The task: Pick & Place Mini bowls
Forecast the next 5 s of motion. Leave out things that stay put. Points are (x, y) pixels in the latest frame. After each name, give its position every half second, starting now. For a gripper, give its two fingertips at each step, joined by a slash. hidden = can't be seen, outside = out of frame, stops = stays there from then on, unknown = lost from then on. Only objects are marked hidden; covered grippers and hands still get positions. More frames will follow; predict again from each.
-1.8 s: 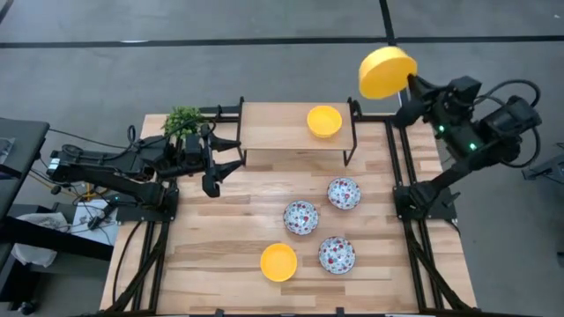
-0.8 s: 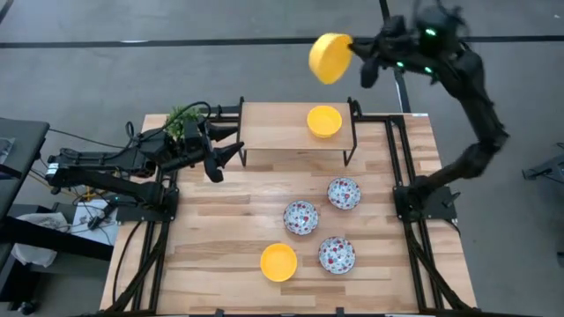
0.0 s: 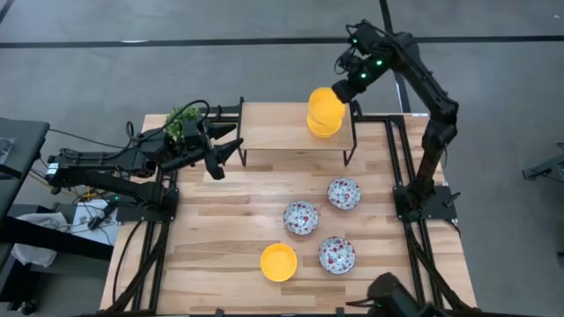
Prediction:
yellow plastic bowl: (326, 106) (327, 111) (328, 117) (327, 117) (327, 117) (324, 121) stops
robot's left gripper: (238, 125)/(244, 139) (240, 129)/(245, 142) (240, 129)/(245, 142) (240, 129)/(245, 142) (240, 129)/(245, 142) (240, 129)/(245, 142) (240, 129)/(245, 142) (240, 129)/(245, 142) (240, 129)/(245, 142) (240, 128)/(245, 142) (243, 140)/(247, 154)
robot's right gripper: (337, 98)/(337, 98) (336, 103)/(336, 103) (339, 108)/(339, 108) (338, 107)/(338, 107) (337, 108)/(337, 108) (333, 109)/(334, 108) (335, 107)/(338, 104) (332, 104)/(334, 102) (331, 113)/(332, 113) (326, 107)/(326, 107) (332, 158)/(332, 158)

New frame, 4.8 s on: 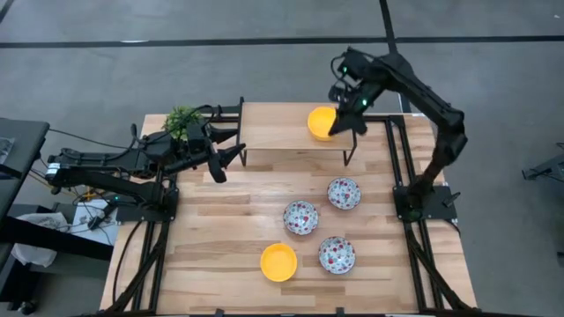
robot's left gripper: (241, 131)/(246, 145) (244, 161)/(247, 176) (240, 202)/(235, 218) (257, 211)/(257, 227) (265, 230)/(267, 243) (263, 242)/(267, 253) (261, 246)/(266, 256) (261, 247)/(267, 256) (260, 245)/(267, 254) (262, 249)/(266, 255) (265, 251)/(266, 252)
robot's right gripper: (329, 137)/(329, 137) (328, 186)/(328, 186) (331, 210)/(331, 210) (351, 184)/(351, 184) (363, 188)/(363, 188) (359, 197)/(359, 197) (365, 195)/(365, 195) stops

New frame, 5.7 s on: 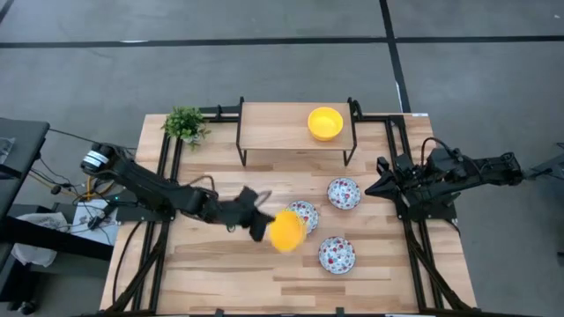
yellow plastic bowl: (287, 231) (293, 151) (291, 114) (288, 111) (288, 110) (287, 109) (289, 108) (293, 119) (303, 119) (322, 110) (327, 113)
robot's left gripper: (275, 220)/(275, 220) (276, 143)/(276, 143) (274, 107)/(274, 108) (272, 103)/(272, 103) (271, 99)/(271, 100) (271, 100)/(271, 100) (272, 101)/(272, 101) (278, 108)/(281, 111) (266, 96)/(274, 107) (262, 111)/(270, 124) (266, 131)/(271, 145)
robot's right gripper: (365, 193)/(365, 193) (355, 168)/(355, 168) (317, 132)/(318, 130) (297, 119)/(301, 114) (300, 114)/(305, 109) (299, 111)/(304, 107) (303, 107)/(304, 106) (310, 109)/(310, 108) (318, 107)/(318, 107) (338, 102)/(338, 102) (338, 104)/(338, 104)

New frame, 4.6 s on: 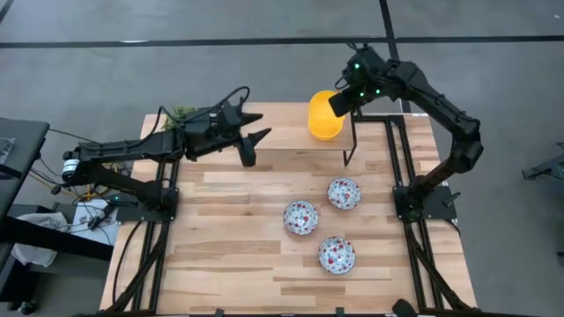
yellow plastic bowl: (326, 108) (327, 114) (325, 119) stops
robot's left gripper: (264, 115)/(271, 128) (265, 135)/(271, 148) (262, 138)/(267, 151) (261, 138)/(266, 151) (261, 138)/(266, 151) (261, 138)/(267, 151) (263, 143)/(267, 156) (263, 143)/(268, 156) (263, 143)/(268, 156) (264, 149)/(268, 163) (264, 149)/(268, 162)
robot's right gripper: (340, 101)/(340, 101) (338, 105)/(338, 105) (335, 108)/(335, 108) (336, 111)/(337, 110) (338, 113)/(342, 110) (335, 110)/(336, 109) (331, 108)/(331, 108) (329, 106)/(329, 106) (331, 107)/(331, 107) (334, 109)/(334, 109) (342, 117)/(342, 117)

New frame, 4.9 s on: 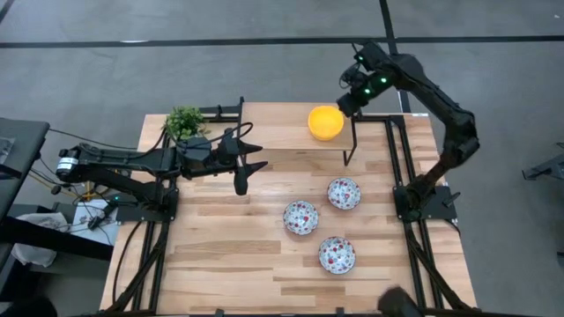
robot's left gripper: (264, 149)/(268, 162) (266, 155)/(268, 169) (265, 161)/(268, 174) stops
robot's right gripper: (338, 110)/(338, 110) (359, 152)/(359, 152) (371, 185)/(371, 185) (362, 191)/(367, 190) (362, 197)/(367, 196) (360, 195)/(365, 195) (356, 193)/(360, 193) (356, 191)/(358, 191) (357, 191)/(358, 191) (357, 192)/(357, 192) (357, 187)/(357, 187)

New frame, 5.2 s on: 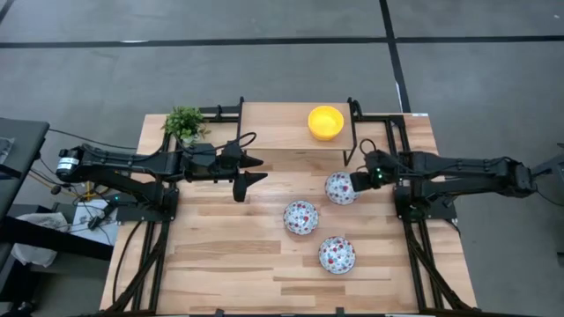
red bowl with patterned interior: (342, 188) (329, 192) (313, 184) (294, 160) (287, 139) (280, 128) (273, 116) stops
robot's left gripper: (265, 163)/(268, 175) (266, 164)/(269, 174) (266, 167)/(269, 177) (266, 168)/(269, 176) (253, 141)/(259, 151) (247, 129)/(255, 139) (244, 116)/(254, 125) (246, 113)/(255, 121) (252, 115)/(258, 120) (257, 114)/(257, 115) (257, 116)/(257, 116)
robot's right gripper: (355, 184)/(355, 184) (346, 183)/(346, 183) (322, 176)/(322, 176) (310, 150)/(310, 150) (303, 130)/(303, 130) (289, 112)/(289, 112) (288, 108)/(288, 108) (288, 108)/(288, 108) (287, 108)/(287, 108) (286, 110)/(286, 110) (282, 115)/(283, 114)

